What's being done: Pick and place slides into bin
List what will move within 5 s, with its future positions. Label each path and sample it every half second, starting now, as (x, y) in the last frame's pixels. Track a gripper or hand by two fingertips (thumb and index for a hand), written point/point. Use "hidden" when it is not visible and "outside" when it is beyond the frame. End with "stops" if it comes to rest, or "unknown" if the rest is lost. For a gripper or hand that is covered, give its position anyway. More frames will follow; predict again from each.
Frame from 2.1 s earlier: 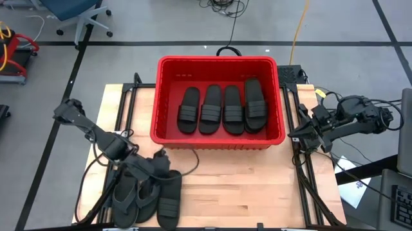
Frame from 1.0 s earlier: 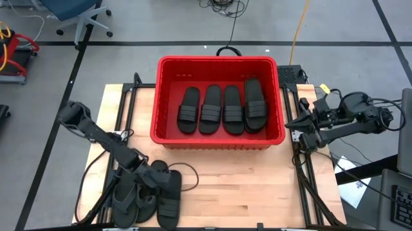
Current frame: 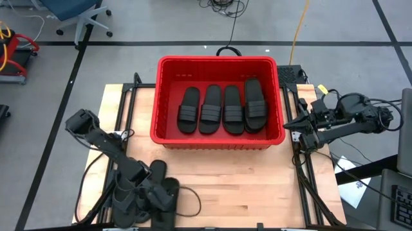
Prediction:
black slide sandal: (165, 207) (166, 154) (183, 88) (212, 83) (227, 93) (233, 101) (234, 103) stops
robot's left gripper: (159, 221)/(159, 221) (158, 178)/(158, 178) (188, 94)/(188, 94) (215, 95)/(215, 95) (221, 106)/(221, 106) (229, 111)/(229, 111) (230, 111)/(230, 111) (231, 111)/(230, 112) (230, 114)/(230, 115) (233, 109)/(231, 112) (233, 103)/(229, 110)
robot's right gripper: (284, 127)/(284, 127) (284, 127)/(284, 127) (284, 127)/(284, 127) (280, 118)/(280, 118) (278, 113)/(278, 113) stops

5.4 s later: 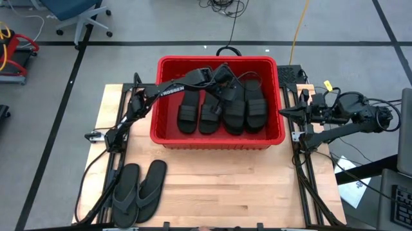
robot's left gripper: (233, 98)/(229, 105) (221, 90)/(219, 94) (204, 134)/(204, 134) (185, 129)/(185, 129) (158, 146)/(158, 146) (141, 179)/(141, 180) (153, 180)/(152, 187) (153, 195)/(155, 206) (151, 191)/(153, 200) (150, 191)/(153, 198) (156, 199)/(156, 199)
robot's right gripper: (279, 112)/(279, 112) (279, 112)/(279, 112) (279, 122)/(279, 122) (272, 133)/(272, 133) (268, 119)/(268, 119) (264, 120)/(264, 120) (269, 120)/(269, 120) (271, 123)/(271, 123) stops

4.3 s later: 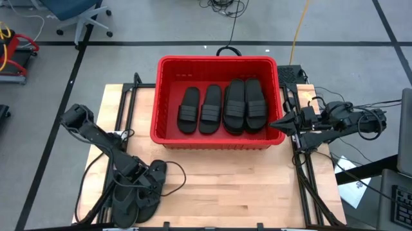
black flip-flop with grey straps: (150, 191) (155, 192) (166, 198) (187, 158) (199, 123) (204, 113) (208, 104) (210, 103) stops
black flip-flop with grey straps: (126, 196) (128, 195) (132, 193) stops
robot's left gripper: (151, 192)/(154, 200) (152, 194)/(153, 197) (166, 207)/(166, 207) (182, 183)/(182, 183) (193, 87)/(193, 87) (207, 102)/(207, 102) (212, 105)/(212, 105) (213, 106)/(213, 106) (215, 105)/(216, 107) (214, 104)/(217, 109) (208, 90)/(210, 98)

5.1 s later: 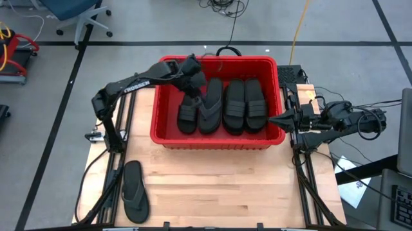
robot's left gripper: (201, 94)/(202, 100) (196, 109)/(196, 109) (196, 106)/(196, 106) (199, 111)/(199, 111) (190, 105)/(190, 105) (180, 95)/(180, 95) (146, 138)/(146, 138) (151, 176)/(151, 176) (139, 188)/(139, 191) (137, 183)/(139, 190) (134, 192)/(139, 197)
robot's right gripper: (268, 119)/(268, 119) (268, 119)/(268, 119) (268, 119)/(268, 119) (268, 119)/(268, 119) (269, 119)/(269, 119) (268, 120)/(268, 120) (269, 124)/(269, 124) (272, 131)/(272, 131) (271, 129)/(271, 129) stops

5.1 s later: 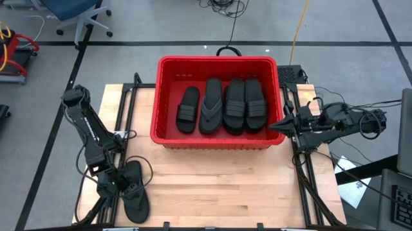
black flip-flop with grey straps: (135, 192) (135, 192) (135, 192) (140, 198) (152, 172) (172, 122) (187, 104) (190, 102) (188, 104) stops
robot's left gripper: (133, 191)/(138, 197) (136, 189)/(142, 194) (136, 191)/(142, 196) (141, 206)/(141, 206) (145, 187)/(145, 187) (175, 109)/(175, 109) (189, 108)/(189, 108) (192, 105)/(192, 106) (192, 107)/(192, 107) (191, 110)/(191, 111) (190, 104)/(192, 109)

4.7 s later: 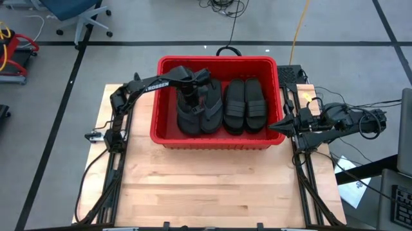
human hand: outside outside (89, 71)/(88, 80) outside (283, 11)/(279, 19) outside outside outside outside outside outside
robot's left gripper: (193, 108)/(194, 110) (188, 102)/(191, 109) (194, 109)/(195, 114) (193, 106)/(194, 109) (191, 102)/(195, 111) (190, 96)/(194, 109) (187, 104)/(187, 109) (181, 127)/(181, 128) (159, 127)/(159, 127) (143, 111)/(143, 111) (141, 121)/(141, 121)
robot's right gripper: (269, 127)/(269, 127) (269, 127)/(269, 127) (269, 127)/(269, 127) (269, 127)/(269, 127) (269, 127)/(269, 127) (269, 127)/(269, 127) (268, 129)/(268, 129) (268, 129)/(268, 129) (267, 134)/(267, 134) (286, 123)/(286, 123) (282, 126)/(282, 126)

